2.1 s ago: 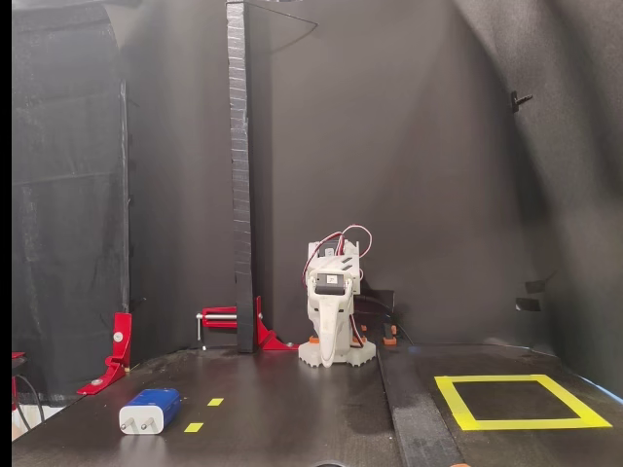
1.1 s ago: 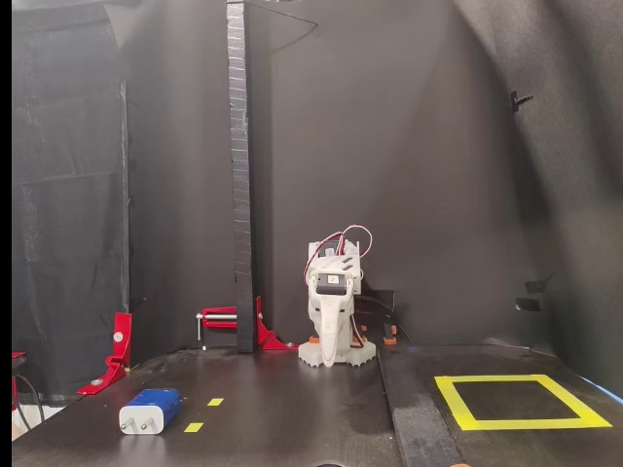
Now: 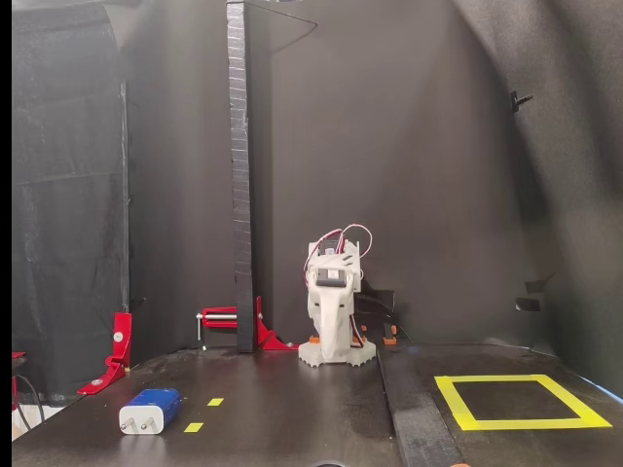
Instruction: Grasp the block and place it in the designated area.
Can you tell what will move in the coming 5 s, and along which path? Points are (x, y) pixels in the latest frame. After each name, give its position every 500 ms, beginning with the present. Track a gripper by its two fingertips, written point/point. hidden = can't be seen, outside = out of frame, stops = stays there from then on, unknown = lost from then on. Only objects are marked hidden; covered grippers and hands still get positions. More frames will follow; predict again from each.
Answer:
gripper: (330, 361)/(330, 361) (325, 278)/(325, 278) (324, 255)/(324, 255) (261, 263)/(261, 263) (199, 269)/(199, 269) (191, 271)/(191, 271) (140, 278)/(140, 278) (137, 305)/(137, 305) (150, 322)/(150, 322) (145, 335)/(145, 335) (140, 337)/(140, 337)

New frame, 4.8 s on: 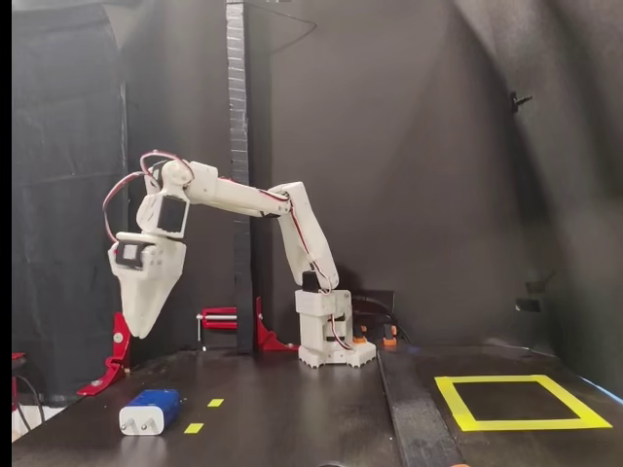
blue and white charger: (150, 412) (150, 412) (150, 412) (150, 412) (150, 412) (150, 412) (149, 412) (149, 412) (145, 412) (144, 407) (150, 394)
gripper: (139, 337)/(139, 337) (129, 337)/(129, 337) (133, 340)/(133, 340) (141, 341)/(147, 342) (137, 337)/(204, 345) (133, 356)/(201, 361) (126, 398)/(195, 400) (131, 413)/(199, 412) (123, 426)/(190, 427) (124, 430)/(166, 430) (127, 427)/(169, 426)

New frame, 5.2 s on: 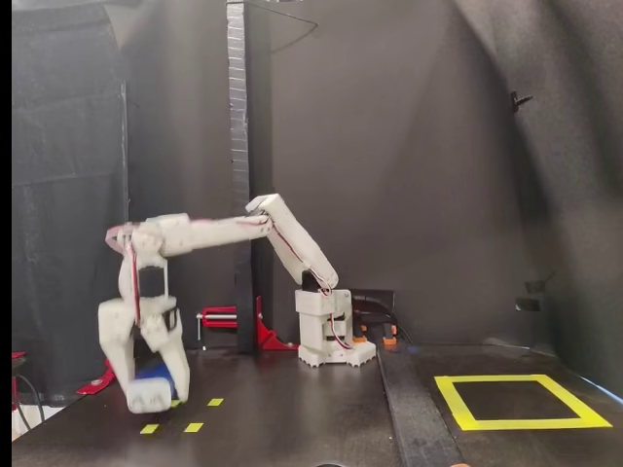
blue and white charger: (152, 388) (171, 371) (191, 354) (223, 340) (306, 334) (397, 319) (469, 315) (485, 338) (498, 361) (494, 379) (494, 383)
gripper: (134, 409)/(175, 409) (145, 345)/(185, 348) (152, 339)/(191, 341) (199, 355)/(239, 357) (298, 351)/(342, 351) (394, 333)/(437, 332) (452, 323)/(492, 322) (462, 326)/(501, 325) (476, 372)/(514, 373) (471, 390)/(507, 394) (466, 398)/(503, 403)

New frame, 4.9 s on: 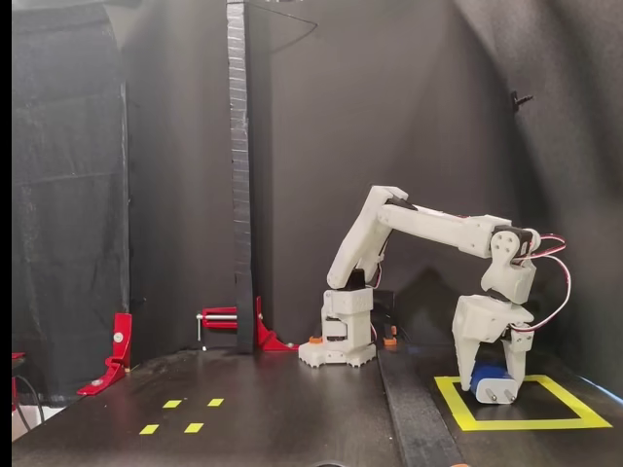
gripper: (467, 397)/(504, 402) (466, 398)/(502, 403) (466, 396)/(516, 402) (465, 393)/(527, 402) (464, 375)/(528, 381) (456, 320)/(520, 320) (454, 312)/(518, 310) (453, 315)/(456, 315) (456, 315)/(456, 315) (456, 315)/(456, 315) (453, 320)/(453, 320)

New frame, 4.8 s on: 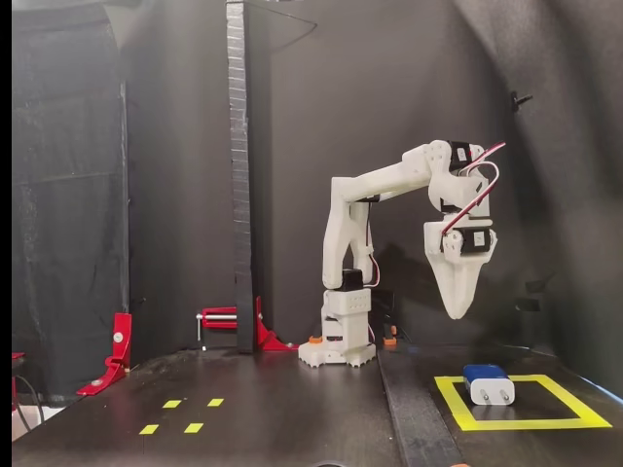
gripper: (456, 319)/(456, 319) (422, 331)/(422, 331) (336, 343)/(336, 343) (322, 349)/(322, 349) (318, 325)/(318, 325) (318, 314)/(318, 314) (323, 355)/(323, 355) (326, 366)/(326, 366) stops

